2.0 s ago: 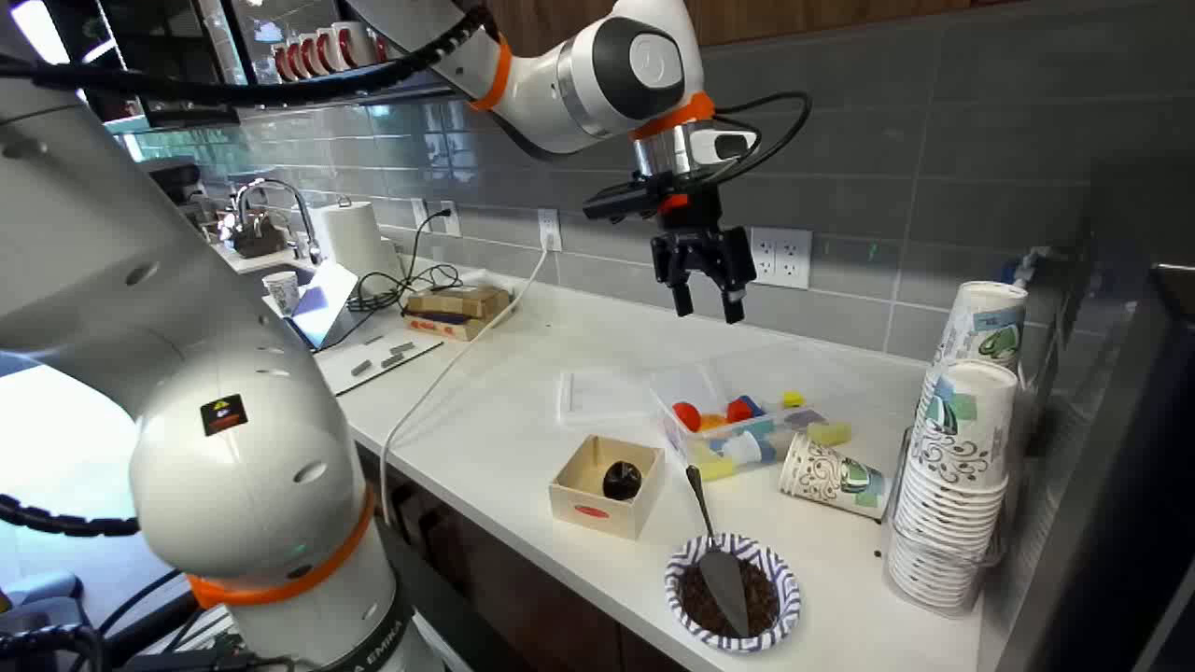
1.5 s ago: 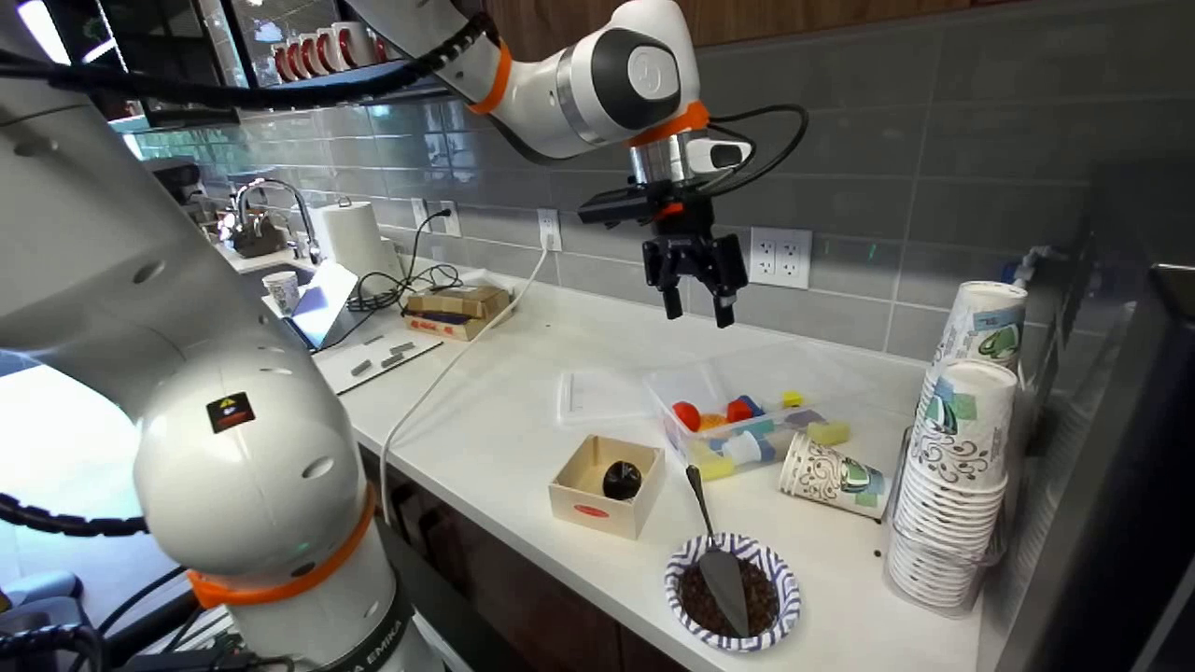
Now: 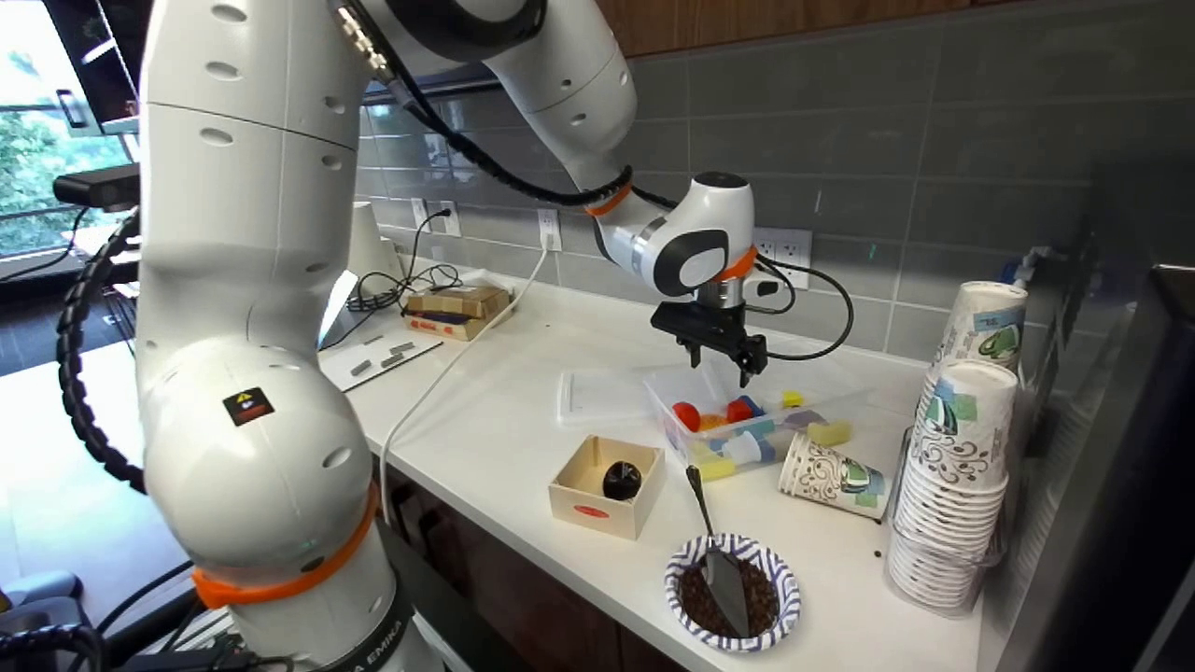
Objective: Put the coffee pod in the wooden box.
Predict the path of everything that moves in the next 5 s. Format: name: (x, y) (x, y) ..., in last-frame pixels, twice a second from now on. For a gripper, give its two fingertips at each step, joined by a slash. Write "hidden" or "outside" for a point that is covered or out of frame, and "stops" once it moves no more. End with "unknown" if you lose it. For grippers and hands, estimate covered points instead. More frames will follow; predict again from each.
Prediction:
gripper: (743, 384)/(697, 367) (779, 391)/(732, 380) (790, 399)/(744, 388) (796, 399)/(750, 387) (789, 405)/(749, 394) (773, 404)/(760, 400) (770, 402)/(760, 399) (786, 402)/(749, 393) (790, 409)/(745, 396) (797, 407)/(752, 394) (786, 407)/(764, 400)

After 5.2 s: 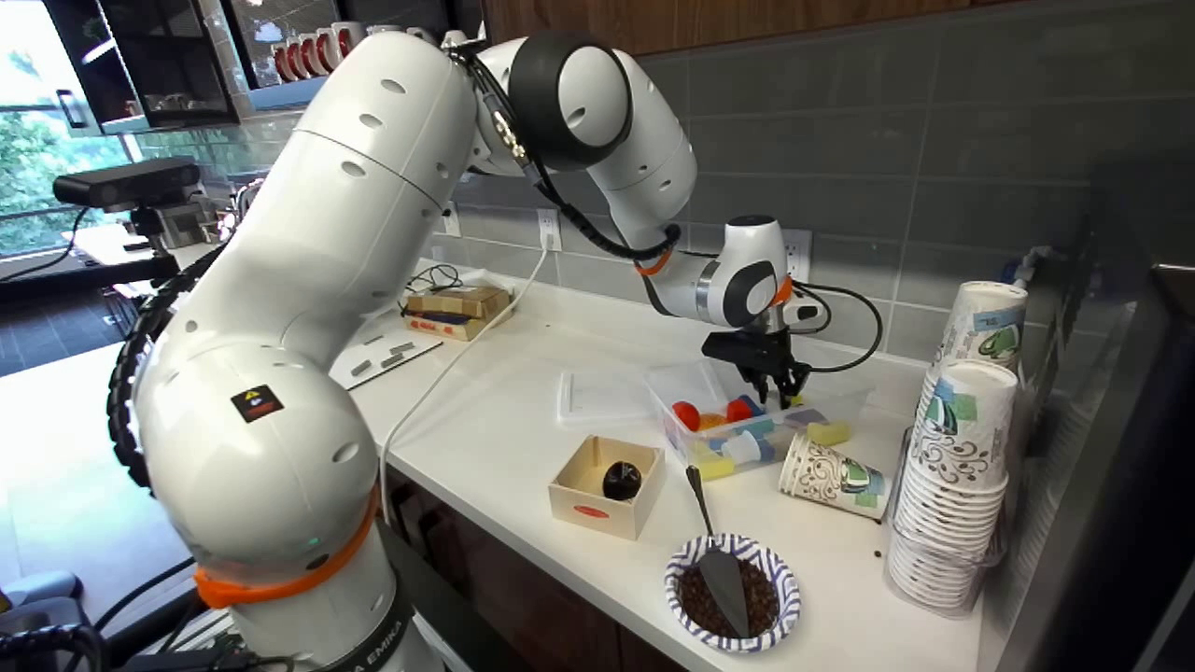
white coffee pod: (773, 405) (773, 395) (767, 381) (742, 371) (700, 373) (651, 386) (600, 404) (552, 423) (549, 437) (550, 453) (570, 461)
gripper: (785, 407)/(766, 401) (788, 402)/(770, 397) (780, 376)/(762, 371) (757, 367)/(737, 362) (717, 367)/(696, 363) (666, 379)/(644, 375) (604, 410)/(580, 404) (569, 418)/(545, 411) (566, 423)/(543, 417) (565, 450)/(542, 443) (583, 458)/(561, 452)

